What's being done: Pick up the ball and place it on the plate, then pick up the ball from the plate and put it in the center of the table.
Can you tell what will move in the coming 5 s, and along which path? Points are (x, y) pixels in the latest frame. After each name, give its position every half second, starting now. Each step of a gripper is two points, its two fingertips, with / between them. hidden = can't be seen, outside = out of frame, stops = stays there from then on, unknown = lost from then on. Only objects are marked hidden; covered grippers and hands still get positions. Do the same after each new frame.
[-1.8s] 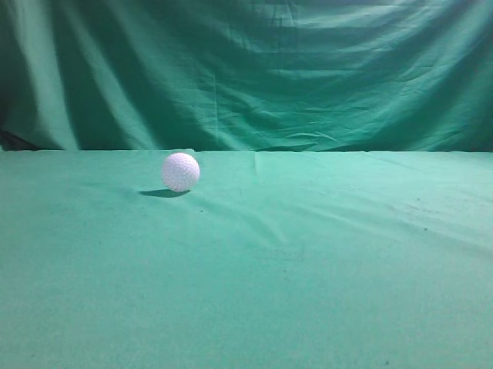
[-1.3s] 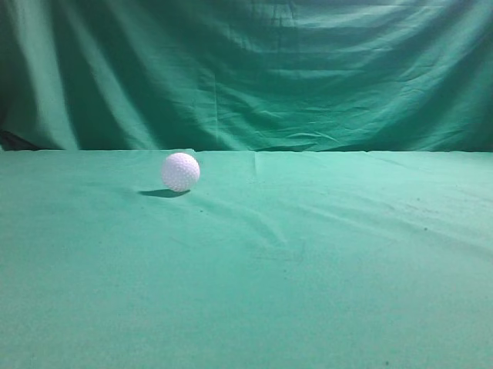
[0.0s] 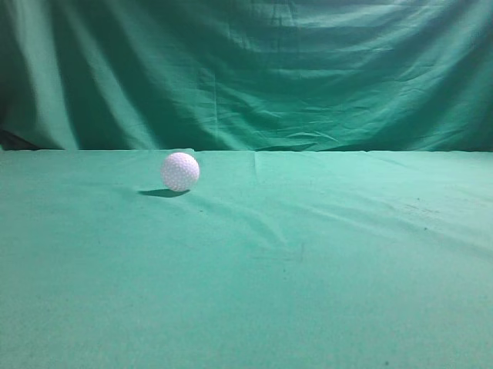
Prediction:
white dimpled ball: (180, 172) (180, 172) (180, 172) (180, 172) (180, 172) (180, 172) (176, 161) (138, 105) (53, 8) hidden hidden
left gripper: outside outside (96, 27)/(110, 18) (131, 71)/(154, 65) (161, 133)/(203, 133) (161, 167)/(208, 172) (168, 165)/(199, 173) (132, 109)/(164, 117) (55, 12)/(86, 18) outside outside

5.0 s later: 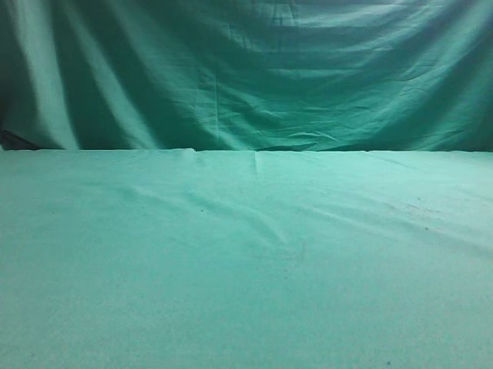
white dimpled ball: hidden hidden hidden hidden (60, 198) (189, 210) (267, 210) (323, 206) (379, 202) (388, 200) (383, 200)

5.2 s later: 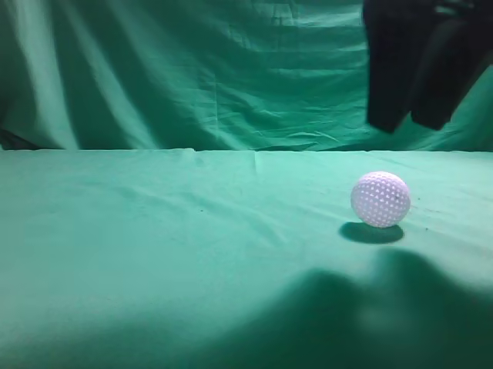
white dimpled ball: (381, 200) (380, 200) (379, 200) (308, 91) (190, 108) (156, 148) (148, 169) (155, 172) stops
right gripper: (383, 128)/(430, 126) (369, 179)/(418, 175) (354, 230)/(405, 223) (282, 110)/(328, 113) (168, 124)/(211, 126) (133, 166)/(176, 166) (106, 161)/(165, 159) outside outside outside outside

